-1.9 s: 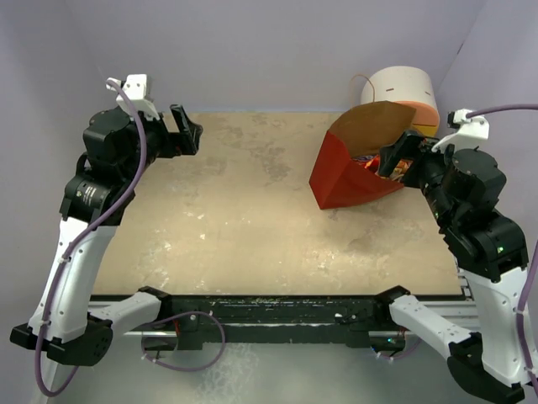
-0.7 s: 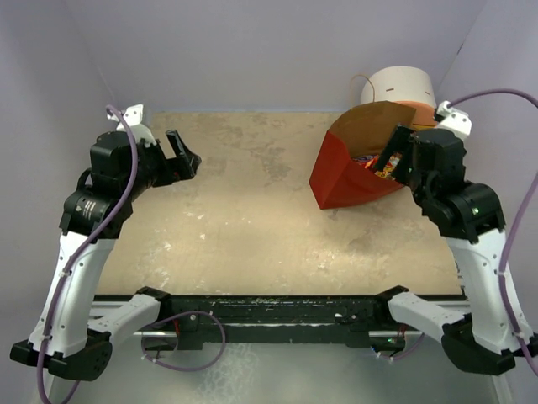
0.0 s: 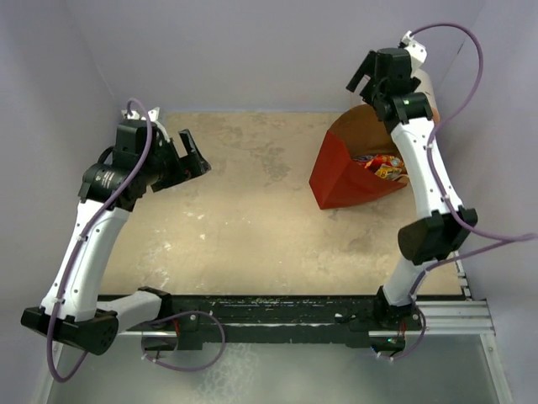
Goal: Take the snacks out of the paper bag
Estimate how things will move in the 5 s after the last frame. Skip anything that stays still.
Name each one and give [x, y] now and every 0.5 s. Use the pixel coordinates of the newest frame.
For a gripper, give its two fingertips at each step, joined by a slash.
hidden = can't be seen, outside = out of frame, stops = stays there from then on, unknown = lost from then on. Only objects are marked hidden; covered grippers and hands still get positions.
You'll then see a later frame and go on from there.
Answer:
red paper bag: [360, 157] [360, 157] [360, 157] [354, 163] [329, 169] [301, 174] [284, 177] [272, 179] [272, 179] [268, 180] [235, 182]
large red snack packet: [377, 168] [377, 168] [377, 168] [368, 171] [331, 172] [298, 177] [282, 179] [270, 181] [270, 181] [265, 182] [230, 187]
yellow candy packet: [387, 173] [387, 173] [387, 173] [379, 174] [348, 173] [315, 173] [296, 173] [283, 173] [283, 173] [279, 174] [247, 181]
dark snack bar: hidden hidden hidden hidden hidden hidden hidden [293, 183] [293, 183] [288, 184] [255, 195]
robot's left gripper: [179, 177]/[208, 166] [175, 167]/[205, 157] [171, 165]/[201, 156] [171, 156]/[201, 146] [172, 164]/[200, 153] [163, 178]/[191, 164] [174, 180]/[199, 164] [216, 180]/[231, 163] [227, 174]/[234, 165] [227, 164]/[228, 163] [203, 159]/[203, 159]
robot's right gripper: [357, 83]/[385, 99] [340, 86]/[359, 97] [340, 85]/[340, 85] [325, 96]/[325, 96] [270, 129]/[270, 129] [204, 174]/[205, 173] [239, 166]/[266, 153] [303, 175]/[336, 173] [326, 143]/[357, 149] [326, 129]/[338, 132] [301, 140]/[301, 140]

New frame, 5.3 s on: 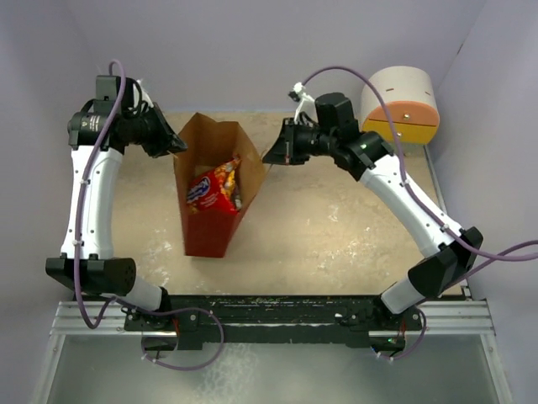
red paper bag: [217, 183] [215, 196] [225, 200] [236, 206] [237, 207] [239, 210] [239, 209] [238, 208] [237, 207] stops
large red snack packet: [212, 189] [208, 198] [223, 204] [236, 212] [238, 212] [241, 214] [241, 214] [241, 213] [239, 210] [234, 203] [236, 191]
yellow candy packet: [230, 184] [227, 200] [239, 204] [252, 211] [254, 212] [257, 215] [257, 215] [256, 215] [256, 213] stops
dark snack bar: [237, 200] [229, 213] [238, 221] hidden hidden hidden hidden hidden hidden hidden hidden
robot's left gripper: [187, 146]/[187, 146] [217, 154]/[217, 154] [245, 171]/[245, 171] [263, 183]/[263, 183] [258, 177]/[258, 177] [255, 176]/[255, 176] [253, 177]/[253, 177] [252, 178]/[252, 178] [246, 176]/[246, 176] [229, 168]/[229, 168] [215, 162]/[215, 162]
robot's right gripper: [265, 158]/[265, 158] [280, 199]/[280, 199] [291, 216]/[291, 216] [303, 234]/[304, 234] [305, 223]/[321, 222] [275, 181]/[295, 190] [243, 192]/[257, 202] [243, 201]/[258, 212] [243, 205]/[247, 208] [239, 196]/[239, 196] [234, 182]/[234, 182]

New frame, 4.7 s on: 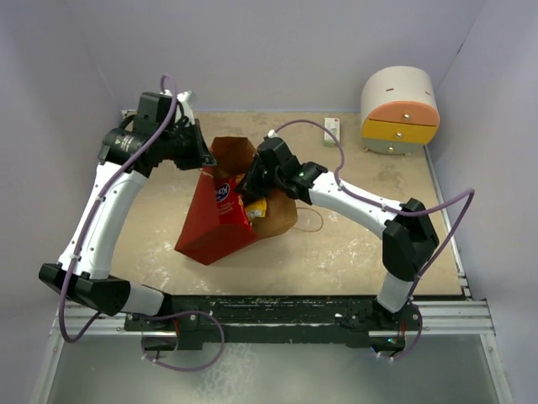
red paper bag: [232, 203] [237, 204] [237, 203] [235, 199] [233, 197] [233, 197] [232, 197] [236, 198] [218, 187] [207, 183] [209, 194]
large red snack packet: [233, 200] [238, 187] [244, 169] [305, 162] [354, 178] [358, 192] [373, 215] stops
yellow candy packet: [254, 209] [256, 211] [251, 210] [247, 207] [246, 205] [246, 205] [245, 204] [253, 204] [228, 192] [214, 189] [222, 202]
yellow M&M's packet: hidden hidden hidden hidden hidden hidden hidden hidden hidden [190, 184] [198, 195]
purple candy packet: hidden [250, 225] hidden hidden [243, 219] [243, 219] [243, 219] hidden hidden [213, 183] [220, 193]
dark snack bar: hidden hidden hidden hidden [230, 205] [230, 205] [230, 205] [235, 200] [223, 179] [215, 169] [219, 178]
robot's left gripper: [216, 162]/[216, 162] [216, 162]/[216, 162] [215, 158]/[215, 158] [215, 158]/[215, 158] [213, 159]/[213, 159] [213, 158]/[213, 158] [213, 159]/[213, 159] [202, 145]/[202, 145] [198, 120]/[198, 120] [218, 175]/[218, 175] [226, 169]/[226, 169]
robot's right gripper: [236, 190]/[236, 190] [233, 172]/[233, 172] [244, 142]/[244, 142] [323, 103]/[323, 103] [368, 156]/[368, 156] [374, 169]/[374, 169] [397, 195]/[414, 207] [308, 192]/[324, 196] [259, 204]/[273, 204] [278, 212]/[294, 209] [259, 222]/[269, 204]

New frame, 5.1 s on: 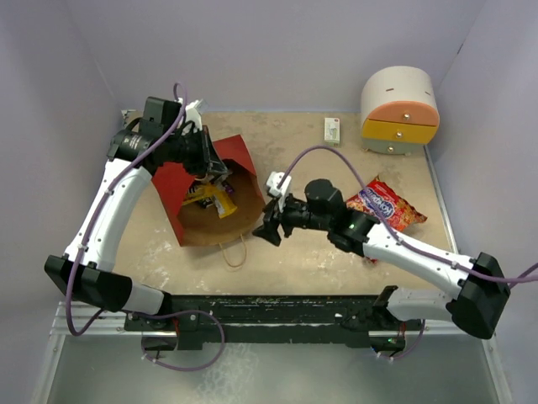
yellow candy packet: [222, 202] [221, 205] hidden hidden hidden hidden [238, 218] [289, 221] [312, 214] [315, 218] [317, 217]
dark snack bar: [219, 178] [222, 180] [225, 184] stops
robot's left gripper: [227, 170]/[227, 170] [230, 171]/[230, 171] [226, 167]/[226, 167] [227, 169]/[227, 169] [226, 169]/[226, 169] [225, 170]/[225, 170] [221, 169]/[221, 169] [214, 166]/[214, 166] [218, 165]/[218, 165] [223, 166]/[223, 166] [224, 167]/[224, 167]
robot's right gripper: [253, 230]/[262, 211] [217, 230]/[229, 214] [218, 219]/[232, 204] [217, 211]/[228, 202] [223, 210]/[227, 207] [226, 210]/[228, 208] [244, 224]/[245, 222] [298, 219]/[299, 219] [312, 215]/[313, 215] [311, 209]/[318, 209] [297, 205]/[307, 202]

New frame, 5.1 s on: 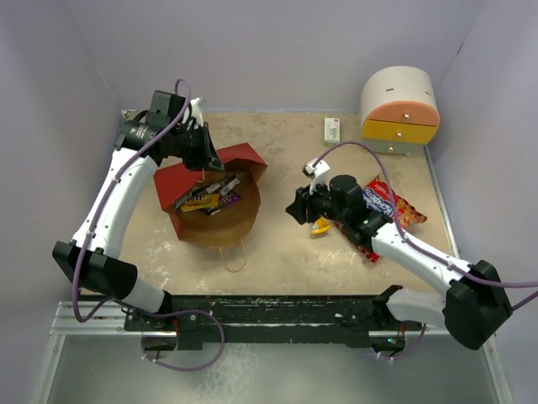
yellow M&M's packet: [200, 202] [200, 203] [199, 204] [198, 205] hidden hidden [214, 215] [237, 221] [286, 218] hidden hidden
robot's right gripper: [285, 209]/[294, 203] [230, 230]/[232, 216] [204, 220]/[206, 206] [198, 208]/[201, 198] [198, 208]/[200, 198] [203, 202]/[204, 200] [212, 202]/[213, 200] [241, 224]/[241, 223] [300, 215]/[301, 215] [302, 221]/[302, 221] [298, 213]/[313, 216]

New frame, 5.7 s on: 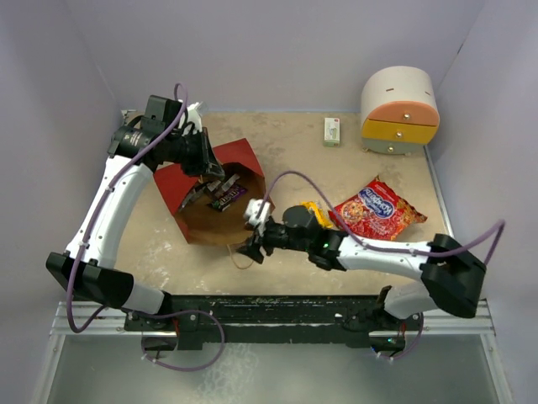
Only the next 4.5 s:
purple candy packet: [227, 198] [227, 198] [227, 199] [229, 199] hidden [248, 228] [297, 229] [311, 225] stops
robot's right gripper: [238, 248]/[245, 228] [212, 230]/[212, 209] [214, 216]/[214, 200] [216, 201]/[216, 201] [210, 202]/[210, 202] [236, 222]/[236, 222] [287, 216]/[287, 216] [303, 206]/[303, 206] stops

